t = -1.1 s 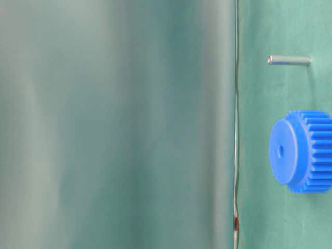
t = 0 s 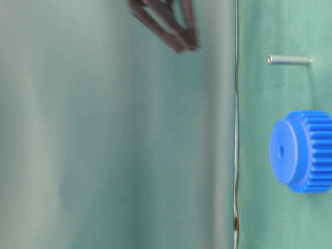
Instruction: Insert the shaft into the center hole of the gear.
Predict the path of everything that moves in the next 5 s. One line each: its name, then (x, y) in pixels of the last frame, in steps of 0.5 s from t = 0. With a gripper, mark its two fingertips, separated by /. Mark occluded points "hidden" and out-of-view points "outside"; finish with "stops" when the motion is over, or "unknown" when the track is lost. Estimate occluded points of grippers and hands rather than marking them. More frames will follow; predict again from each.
silver metal shaft: (289, 60) (289, 60) (289, 60) (289, 60) (263, 65) (245, 67) (243, 111) (247, 148) (266, 149) (265, 151) (255, 154)
black robot gripper: (195, 49)/(180, 51) (234, 55)/(216, 56) (274, 62)/(252, 62) (274, 63)/(265, 64) (244, 66)/(240, 66) (225, 69)/(222, 69) (222, 113)/(219, 112) (226, 151)/(223, 151) (245, 153)/(242, 152) (245, 156)/(242, 155) (235, 158)/(232, 157)

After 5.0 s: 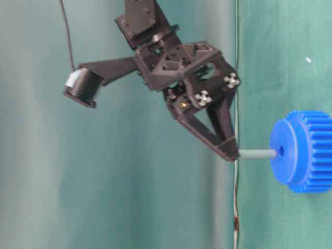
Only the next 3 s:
silver metal shaft: (255, 154) (262, 157) (246, 144) (253, 146) (256, 152) (257, 155) (263, 153)
black robot gripper: (235, 158)/(232, 157) (244, 165)/(241, 164) (228, 149)/(225, 149) (235, 152)/(232, 151) (237, 158)/(234, 157) (239, 160)/(235, 159) (244, 158)/(241, 157)

